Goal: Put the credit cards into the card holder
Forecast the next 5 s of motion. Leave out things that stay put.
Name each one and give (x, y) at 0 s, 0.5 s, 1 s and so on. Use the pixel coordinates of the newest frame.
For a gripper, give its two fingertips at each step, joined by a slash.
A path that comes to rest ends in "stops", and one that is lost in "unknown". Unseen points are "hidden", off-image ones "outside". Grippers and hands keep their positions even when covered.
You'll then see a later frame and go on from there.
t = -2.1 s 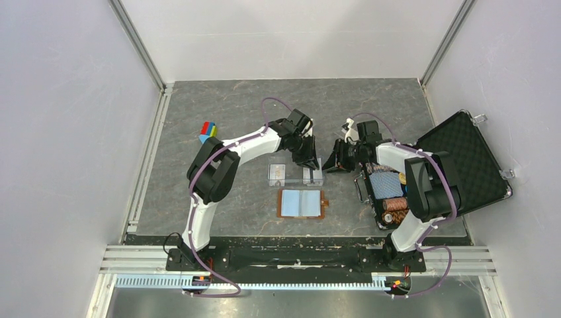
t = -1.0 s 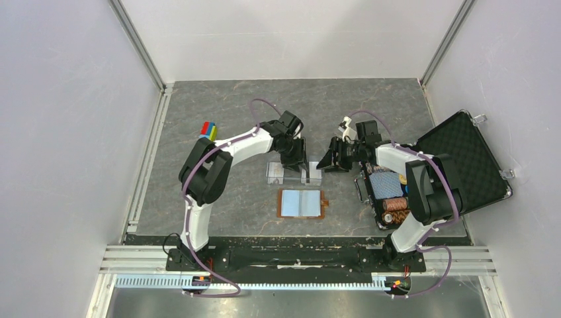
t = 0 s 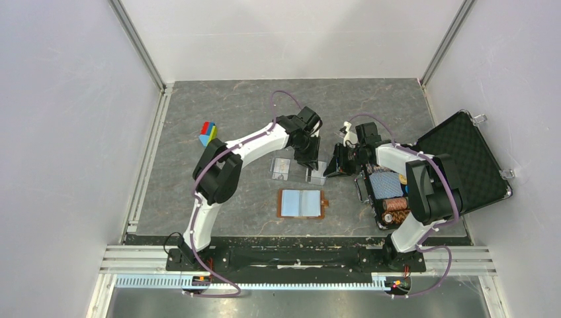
robot's left gripper: (314, 168)/(317, 169) (301, 171)/(313, 172) (311, 172)/(311, 172) (310, 171)/(310, 171) (311, 168)/(311, 168) (309, 167)/(309, 167) (308, 168)/(310, 168) (305, 172)/(311, 173) (299, 173)/(309, 174) (305, 175)/(305, 175) (297, 168)/(303, 168)
robot's right gripper: (324, 174)/(327, 175) (324, 174)/(327, 175) (325, 174)/(327, 175) (324, 175)/(328, 175) (323, 173)/(329, 175) (319, 167)/(333, 170) (319, 166)/(333, 169) (319, 166)/(333, 169) (319, 166)/(333, 169) (319, 167)/(333, 169) (319, 155)/(327, 155)

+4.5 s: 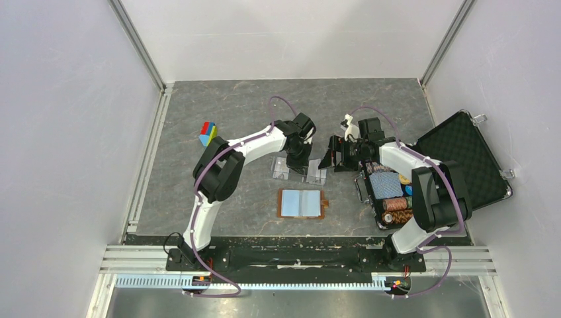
white card with black stripe: (313, 170) (312, 171) (312, 171) (312, 171) (312, 171) (313, 171) (314, 171) (319, 172) (322, 172) stops
robot's left gripper: (305, 175)/(305, 175) (296, 166)/(302, 165) (291, 166)/(299, 165) (292, 171)/(299, 170) (294, 171)/(303, 170) (300, 171)/(304, 170) (302, 171)/(302, 171) (310, 172)/(310, 172) (314, 173)/(314, 173) stops
robot's right gripper: (320, 167)/(333, 170) (317, 154)/(324, 154) (311, 165)/(311, 165) (311, 170)/(311, 170) (315, 170)/(315, 170) (316, 170)/(316, 170) (309, 172)/(318, 170) (319, 171)/(322, 171) (322, 170)/(322, 170) (326, 172)/(326, 172) (326, 172)/(326, 172)

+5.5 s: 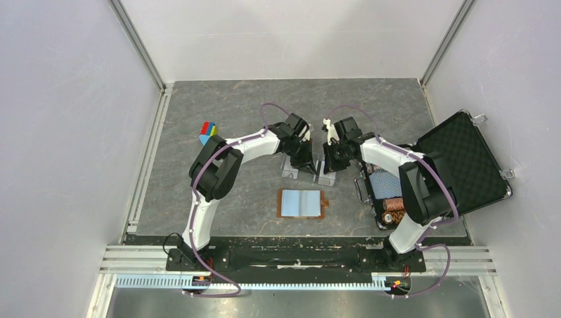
white card with black stripe: (323, 172) (322, 170) (323, 170) (327, 171) (318, 170) (295, 170) (291, 193) (292, 201) (295, 201) (300, 201) (299, 199)
robot's left gripper: (315, 173)/(315, 173) (317, 169)/(317, 169) (320, 168)/(320, 168) (328, 174)/(329, 174) (320, 164)/(320, 164) (293, 172)/(293, 172) (289, 199)/(289, 199) (290, 205)/(290, 205) (296, 205)/(296, 205) (301, 206)/(301, 206) (298, 202)/(298, 202)
robot's right gripper: (325, 172)/(326, 172) (326, 163)/(333, 163) (326, 162)/(335, 161) (327, 160)/(338, 159) (324, 156)/(338, 155) (319, 163)/(330, 163) (312, 188)/(312, 188) (318, 204)/(318, 204) (320, 205)/(320, 205) stops

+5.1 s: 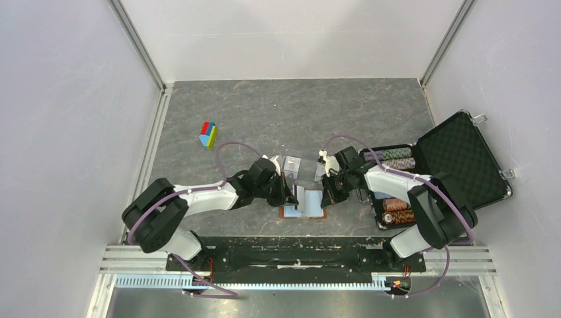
robot's left gripper: (298, 202)/(298, 202) (297, 204)/(297, 204) (298, 203)/(298, 203) (300, 200)/(300, 200) (300, 202)/(300, 202) (300, 204)/(300, 204) (303, 207)/(303, 207) (301, 208)/(301, 208) (306, 210)/(306, 210) (298, 209)/(298, 209) (301, 208)/(301, 208)

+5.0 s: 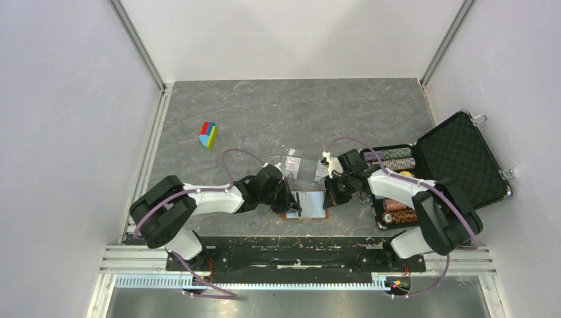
white card with black stripe: (301, 205) (302, 205) (304, 204) (304, 203) (306, 202) (306, 203) (306, 204) (307, 204) (315, 203) (319, 202) (321, 201)
robot's left gripper: (301, 209)/(301, 209) (301, 209)/(301, 209) (303, 209)/(303, 209) (303, 207)/(303, 207) (307, 207)/(307, 207) (304, 213)/(309, 211) (296, 209)/(309, 206) (300, 206)/(311, 204) (310, 203)/(320, 201) (311, 201)/(323, 199) (304, 166)/(314, 162)
robot's right gripper: (324, 207)/(324, 207) (324, 207)/(324, 207) (324, 207)/(324, 207) (324, 207)/(324, 207) (324, 207)/(324, 207) (324, 207)/(324, 207) (324, 207)/(324, 207) (323, 207)/(325, 207) (324, 207)/(326, 206) (325, 202)/(332, 201) (325, 171)/(333, 170)

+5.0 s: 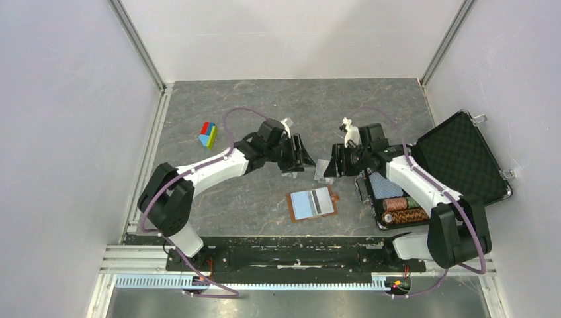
robot's left gripper: (304, 169)/(315, 165) (311, 159)/(320, 156) (310, 168)/(318, 166) (314, 170)/(322, 168) (317, 170)/(320, 170) (322, 170)/(324, 169) (325, 170)/(328, 169) (318, 171)/(323, 170) (323, 171)/(329, 170) (319, 172)/(327, 171) (325, 173)/(326, 173)
robot's right gripper: (324, 174)/(333, 173) (327, 166)/(328, 166) (328, 167)/(328, 167) (331, 173)/(331, 173) (330, 173)/(330, 173) (330, 173)/(330, 173) (332, 169)/(332, 169) (340, 161)/(340, 161) (342, 163)/(342, 163) (342, 168)/(342, 168) (343, 173)/(343, 173)

